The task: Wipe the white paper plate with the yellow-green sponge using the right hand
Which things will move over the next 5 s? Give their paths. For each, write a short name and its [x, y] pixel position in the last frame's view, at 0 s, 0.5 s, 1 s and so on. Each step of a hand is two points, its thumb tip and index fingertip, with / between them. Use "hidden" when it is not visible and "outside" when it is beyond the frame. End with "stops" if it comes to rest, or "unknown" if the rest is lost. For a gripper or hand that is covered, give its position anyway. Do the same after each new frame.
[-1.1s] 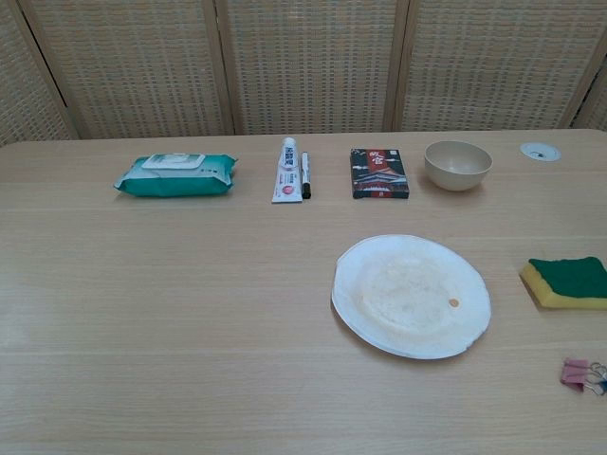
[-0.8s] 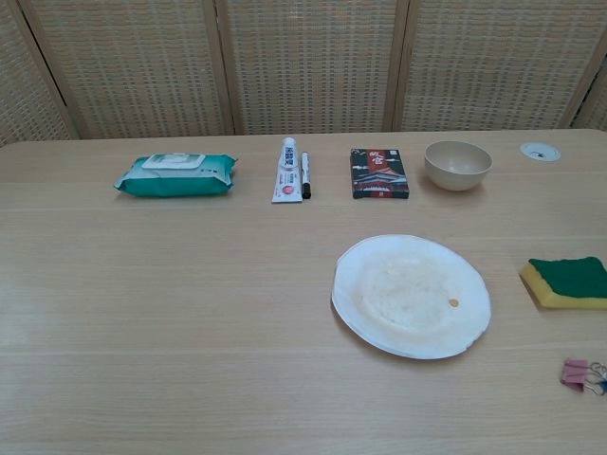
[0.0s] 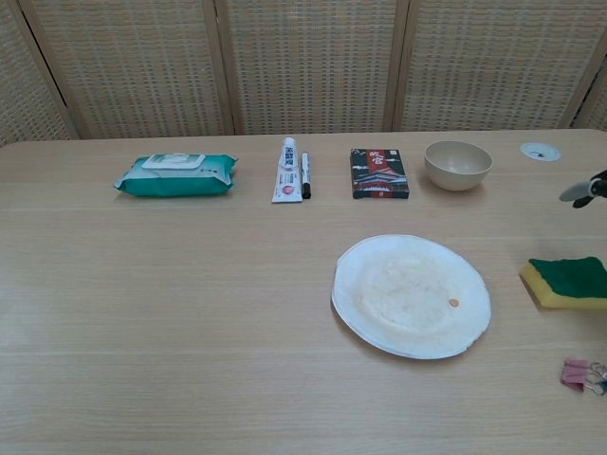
yellow-green sponge: [571, 282] [571, 282] [571, 282] [561, 266] [482, 255] [420, 271] [432, 291] [442, 298] [444, 292] [449, 275] [456, 297]
white paper plate: [411, 296] [411, 296] [411, 296] [411, 296] [411, 296] [411, 296] [411, 296] [417, 296] [420, 296] [420, 296] [426, 297]
right robot hand: [605, 270]/[561, 198] [582, 304]/[524, 245] [568, 311]/[518, 263] [544, 282]/[511, 252] [464, 260]/[440, 229] [401, 274]/[378, 246] [414, 293]/[393, 267] [423, 300]/[401, 275] [424, 296]/[403, 272] [428, 278]/[409, 255] [434, 303]/[414, 281]

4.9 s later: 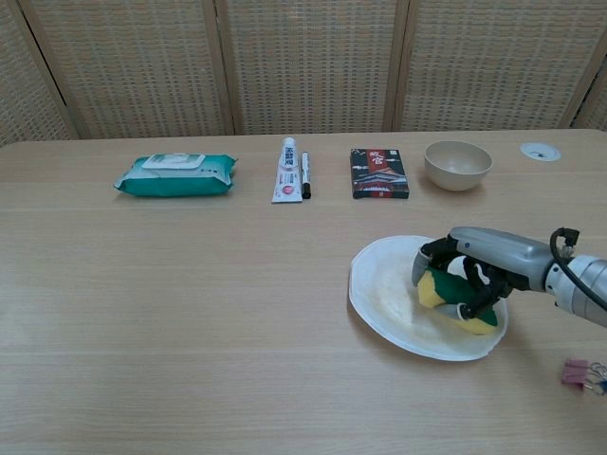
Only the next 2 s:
yellow-green sponge: [457, 300] [451, 282] [486, 219] [528, 223] [523, 240]
right robot hand: [435, 307]/[415, 285] [428, 288]/[410, 265] [465, 224]/[446, 202] [513, 233]/[482, 188] [515, 252]/[469, 172]

